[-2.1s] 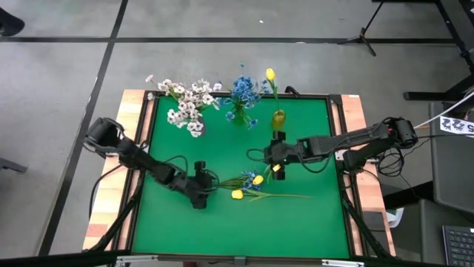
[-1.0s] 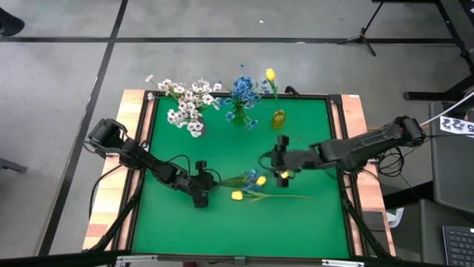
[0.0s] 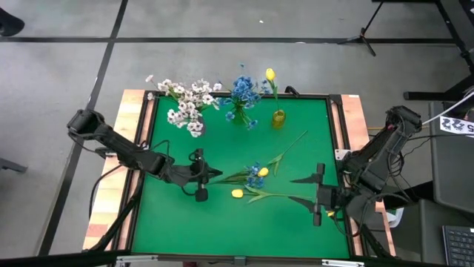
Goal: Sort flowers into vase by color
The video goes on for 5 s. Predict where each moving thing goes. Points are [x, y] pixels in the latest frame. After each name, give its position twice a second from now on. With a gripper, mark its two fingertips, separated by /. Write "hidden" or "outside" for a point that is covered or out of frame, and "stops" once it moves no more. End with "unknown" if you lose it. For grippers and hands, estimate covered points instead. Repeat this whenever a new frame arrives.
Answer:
blue flower sprig: [240, 177] [240, 177] [240, 177] [240, 177] [241, 177] [241, 177] [243, 166] [242, 160] [240, 163] [242, 166] [245, 171]
robot's left gripper: [222, 173]/[222, 173] [222, 179]/[221, 189] [226, 176]/[225, 189] [225, 179]/[225, 189] [224, 181]/[224, 183] [225, 179]/[225, 179] [226, 169]/[226, 169] [222, 169]/[222, 169] [224, 169]/[224, 169] [227, 164]/[227, 164] [228, 161]/[228, 161]
robot's right gripper: [289, 196]/[291, 181] [285, 201]/[286, 186] [283, 203]/[285, 188] [283, 203]/[285, 189] [283, 202]/[285, 188] [283, 203]/[285, 188] [283, 203]/[285, 188] [273, 199]/[279, 186] [240, 186]/[246, 173] [229, 176]/[235, 162] [228, 172]/[234, 158]

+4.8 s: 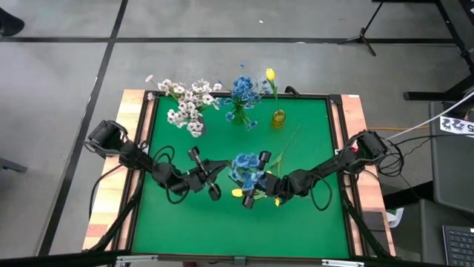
blue flower sprig: [244, 169] [246, 173] [247, 164] [248, 162] [249, 162] [246, 161] [240, 150] [233, 130] [230, 122] [230, 122] [231, 116]
robot's left gripper: [228, 162]/[228, 162] [228, 164]/[228, 164] [230, 157]/[230, 157] [231, 157]/[231, 157] [231, 157]/[231, 158] [221, 152]/[226, 159] [204, 173]/[209, 183] [173, 167]/[176, 179] stops
robot's right gripper: [229, 175]/[234, 161] [227, 173]/[232, 159] [225, 164]/[230, 151] [226, 159]/[229, 152] [227, 155]/[228, 154] [229, 150]/[230, 149] [230, 146]/[230, 145] [226, 131]/[227, 130] [229, 117]/[230, 116] [230, 113]/[231, 112] [232, 107]/[232, 107]

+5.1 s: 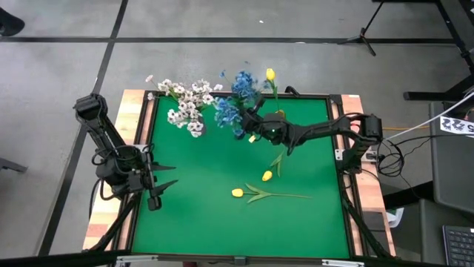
blue flower sprig: [232, 114] [234, 109] [236, 104] [237, 106] [238, 106] [245, 114] [256, 120] [265, 94] [253, 90] stops
robot's right gripper: [233, 106]/[233, 105] [233, 106]/[233, 105] [235, 105]/[236, 105] [234, 109]/[234, 108] [238, 103]/[239, 103] [242, 113]/[242, 112] [258, 119]/[259, 119] [257, 97]/[258, 96] [244, 92]/[244, 91] [246, 91]/[246, 90] [248, 88]/[248, 87]

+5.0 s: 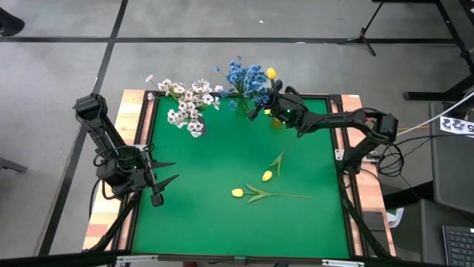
robot's right gripper: [248, 88]/[248, 87] [246, 87]/[247, 87] [246, 89]/[247, 89] [245, 90]/[246, 89] [244, 92]/[245, 92] [240, 96]/[245, 91] [246, 96]/[251, 88] [255, 100]/[260, 91] [256, 96]/[262, 88] [258, 88]/[258, 88] [253, 90]/[253, 90]

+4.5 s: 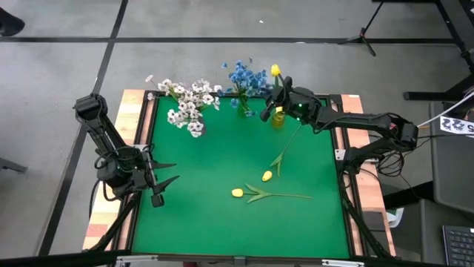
robot's right gripper: [258, 88]/[258, 88] [253, 90]/[253, 90] [249, 95]/[250, 94] [250, 97]/[256, 89] [263, 102]/[268, 92] [276, 130]/[279, 119] [278, 152]/[277, 141] [283, 162]/[279, 153] [279, 164]/[274, 155] [280, 166]/[275, 158] [277, 164]/[275, 161]

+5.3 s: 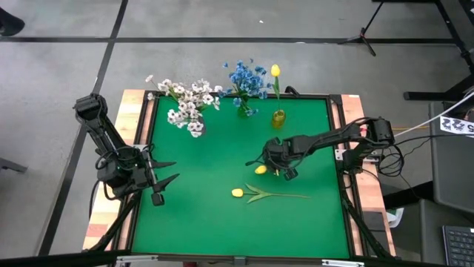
yellow tulip: [278, 156] [264, 145] [292, 98] [304, 94] [299, 93] [299, 92] [298, 91] [297, 91] [289, 95] [285, 97] [284, 99]
robot's right gripper: [275, 163]/[275, 162] [259, 149]/[259, 149] [288, 96]/[288, 96] [301, 94]/[301, 94] [297, 94]/[297, 93] [292, 97]/[292, 97] [294, 93]/[294, 93] [295, 90]/[296, 90] [291, 95]/[291, 94] [284, 97]/[284, 97] [284, 98]/[284, 98]

